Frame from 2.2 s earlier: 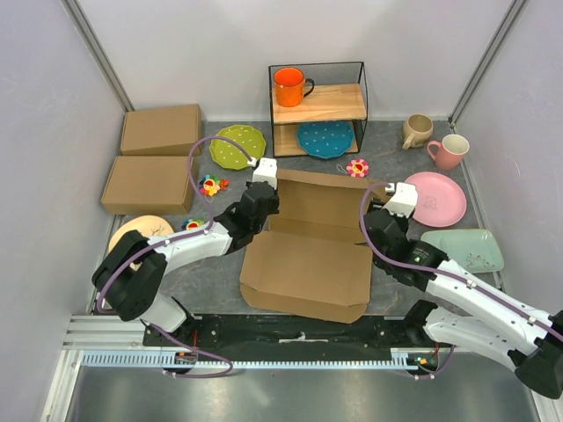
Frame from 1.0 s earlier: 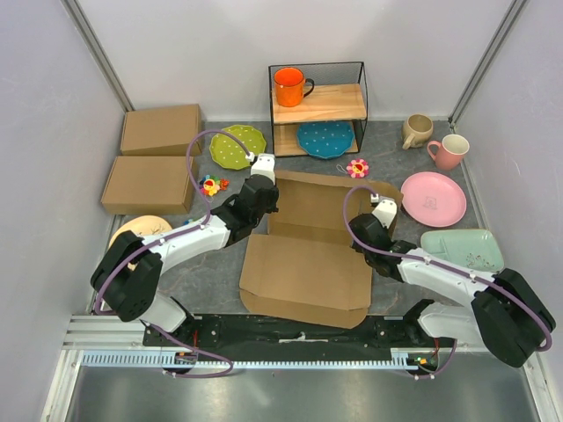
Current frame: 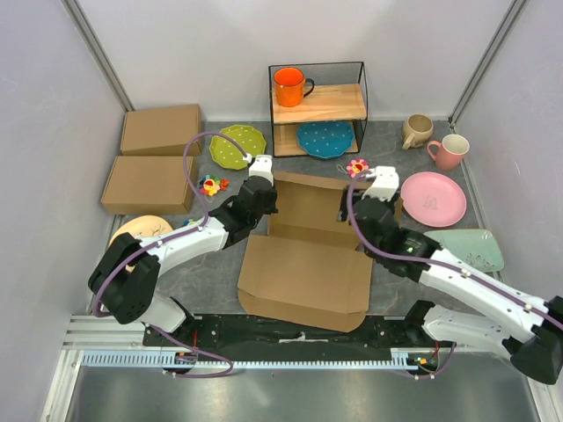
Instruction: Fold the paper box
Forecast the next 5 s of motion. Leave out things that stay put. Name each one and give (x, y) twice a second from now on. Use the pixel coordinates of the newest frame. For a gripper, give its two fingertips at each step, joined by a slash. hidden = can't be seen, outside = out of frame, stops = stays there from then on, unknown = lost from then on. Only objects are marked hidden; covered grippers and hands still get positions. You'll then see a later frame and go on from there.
robot's right gripper: (346, 197)/(374, 199) (381, 186)/(386, 188) (365, 196)/(380, 201) (389, 203)/(410, 210) (386, 216)/(391, 218) (377, 214)/(377, 214) (363, 214)/(363, 214) (353, 218)/(368, 221) (379, 184)/(398, 189) (377, 212)/(393, 219) (358, 205)/(377, 209)

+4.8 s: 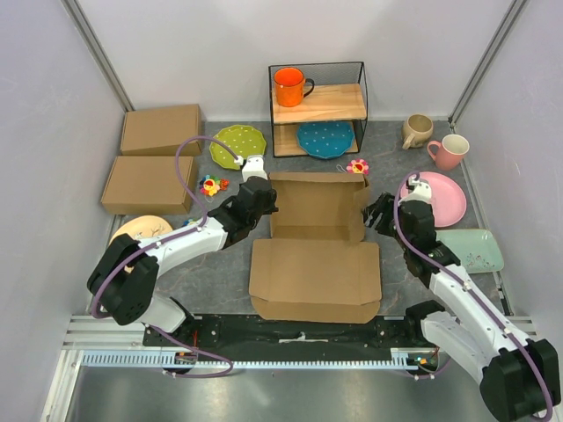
brown cardboard box: (316, 249) (316, 251) (317, 252) (317, 254) (317, 256) (319, 256) (313, 236) (316, 229) (315, 230) stops
robot's left gripper: (272, 197)/(272, 197) (274, 197)/(274, 197) (276, 198)/(276, 198) (276, 200)/(276, 200) (277, 201)/(277, 201) (277, 202)/(277, 202) (275, 183)/(275, 183) (269, 189)/(269, 189) stops
robot's right gripper: (363, 209)/(382, 214) (354, 205)/(372, 210) (356, 200)/(366, 201) (367, 204)/(367, 204) (368, 213)/(368, 213) (369, 212)/(369, 212) (365, 194)/(365, 194) (359, 193)/(381, 200) (361, 200)/(388, 205) (364, 173)/(389, 181) (351, 174)/(371, 182)

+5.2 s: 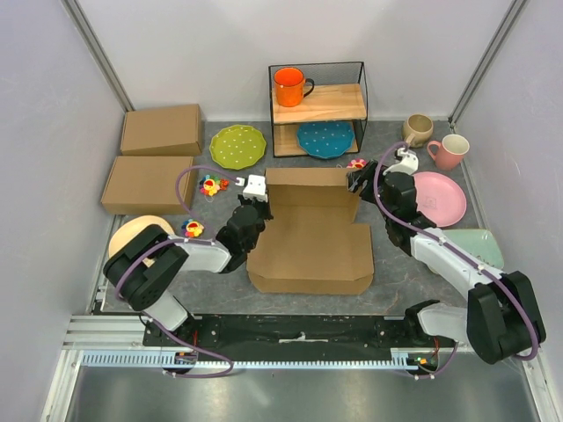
robot's left gripper: (266, 188)/(267, 189) (260, 196)/(278, 203) (264, 186)/(284, 198) (259, 174)/(269, 170) (265, 179)/(271, 177) (268, 185)/(273, 184) (272, 182)/(273, 182) (274, 185)/(274, 185) (274, 181)/(275, 181) (273, 183)/(279, 179) (274, 184)/(281, 180)
robot's right gripper: (351, 174)/(369, 180) (352, 174)/(369, 181) (352, 174)/(370, 181) (351, 176)/(368, 182) (351, 177)/(368, 182) (353, 179)/(367, 184) (351, 180)/(362, 184) (355, 190)/(364, 194) (353, 190)/(367, 199) (353, 186)/(373, 195) (352, 185)/(374, 194)

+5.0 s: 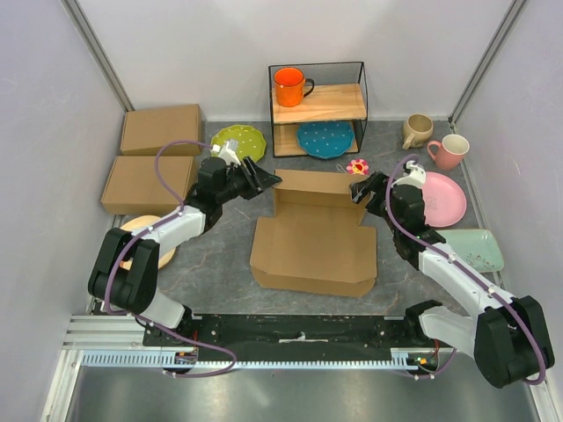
robot's left gripper: (274, 184)/(281, 180) (268, 185)/(277, 179) (266, 181)/(275, 175) (272, 181)/(275, 179) (271, 182)/(275, 179) (256, 158)/(264, 153) (227, 201)/(237, 196) (214, 215)/(225, 209) (211, 218)/(223, 212) stops
robot's right gripper: (353, 185)/(374, 194) (355, 175)/(376, 184) (360, 180)/(378, 190) (363, 185)/(374, 191) (364, 187)/(378, 195) (375, 165)/(395, 175) (299, 196)/(326, 176) (310, 208)/(322, 186) (323, 190)/(335, 171) (328, 190)/(337, 173) (330, 181)/(335, 172)

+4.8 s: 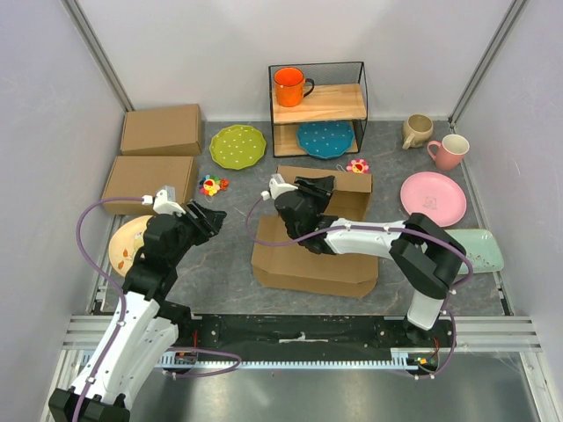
brown cardboard box: (318, 233) (318, 233) (320, 232) (313, 232) (304, 171) (285, 172) (273, 199) (270, 206) stops
robot's left gripper: (211, 218)/(223, 212) (211, 219)/(223, 212) (211, 219)/(223, 212) (209, 213)/(222, 207) (183, 166)/(198, 158) (180, 167)/(196, 160) (207, 195)/(222, 189) (208, 198)/(223, 192) (209, 205)/(222, 199) (222, 232)/(238, 222) (244, 252)/(262, 245)
robot's right gripper: (329, 185)/(333, 175) (333, 179)/(340, 167) (338, 174)/(339, 171) (339, 173)/(339, 173) (375, 146)/(375, 146) (355, 217)/(355, 217) (333, 254)/(335, 256) (293, 231)/(320, 240) (322, 210)/(353, 207) (319, 183)/(345, 175) (325, 208)/(342, 201)

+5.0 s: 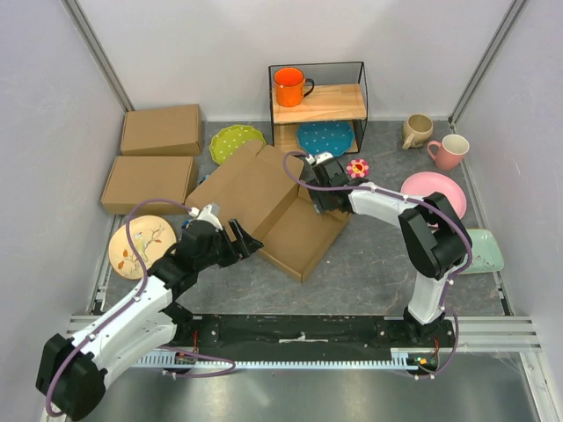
brown cardboard box: (267, 208) (271, 205) (274, 204) (277, 203) (272, 218) (267, 234) (266, 236) (266, 234) (280, 224) (285, 221) (288, 219)
wire rack with wooden shelves: (318, 110) (321, 109) (332, 108) (342, 107) stops
orange mug: (291, 87) (294, 88) (306, 89) (318, 90) stops
blue dotted plate: (325, 138) (327, 138) (339, 137) (349, 135) stops
robot's left gripper: (242, 251)/(260, 243) (246, 252)/(266, 243) (245, 241)/(264, 235) (238, 238)/(254, 232) (220, 241)/(239, 233) (219, 246)/(239, 238) (220, 250)/(239, 242) (223, 258)/(240, 252) (230, 254)/(245, 249) (235, 243)/(249, 239) (248, 241)/(248, 241)
robot's right gripper: (323, 205)/(342, 198) (336, 220)/(337, 220) (336, 235)/(336, 235) (332, 236)/(332, 236) (315, 248)/(315, 248) (314, 269)/(328, 268) (314, 242)/(337, 240) (312, 243)/(326, 239) (325, 243)/(325, 243) (335, 247)/(335, 247) (338, 248)/(338, 248)

